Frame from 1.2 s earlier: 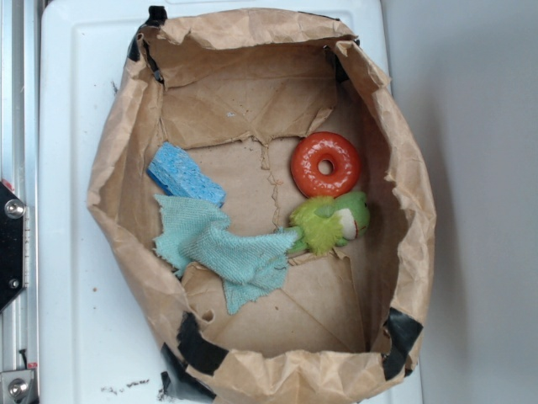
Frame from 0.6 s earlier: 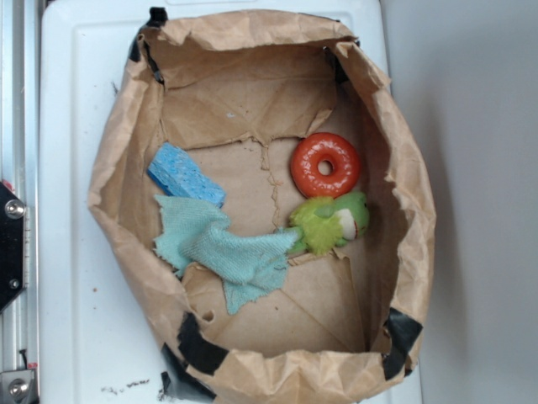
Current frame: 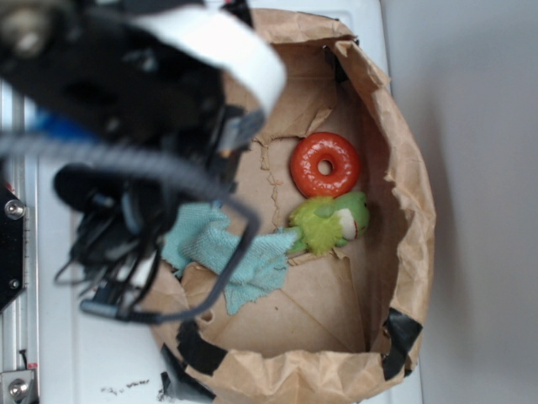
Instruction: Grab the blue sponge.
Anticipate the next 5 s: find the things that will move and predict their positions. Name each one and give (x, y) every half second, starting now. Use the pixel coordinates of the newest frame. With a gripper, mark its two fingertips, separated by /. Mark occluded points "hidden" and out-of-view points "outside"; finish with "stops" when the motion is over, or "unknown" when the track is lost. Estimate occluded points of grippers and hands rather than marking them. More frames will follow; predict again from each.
blue sponge: (186, 177) (186, 177) (186, 177) (186, 177) (186, 177) hidden hidden hidden hidden hidden (197, 147)
light teal cloth: (225, 248) (225, 248) (225, 248) (225, 248) (225, 248) (226, 250) (228, 252) (230, 253) (239, 249) (248, 244) (257, 240)
black robot gripper: (160, 164)/(220, 181) (181, 147)/(245, 174) (198, 139)/(256, 168) (195, 144)/(251, 172) (193, 149)/(246, 175) (197, 157)/(232, 189) (207, 166)/(213, 210) (218, 170)/(202, 224) (236, 160)/(223, 205) (255, 149)/(244, 187) (273, 139)/(265, 168)

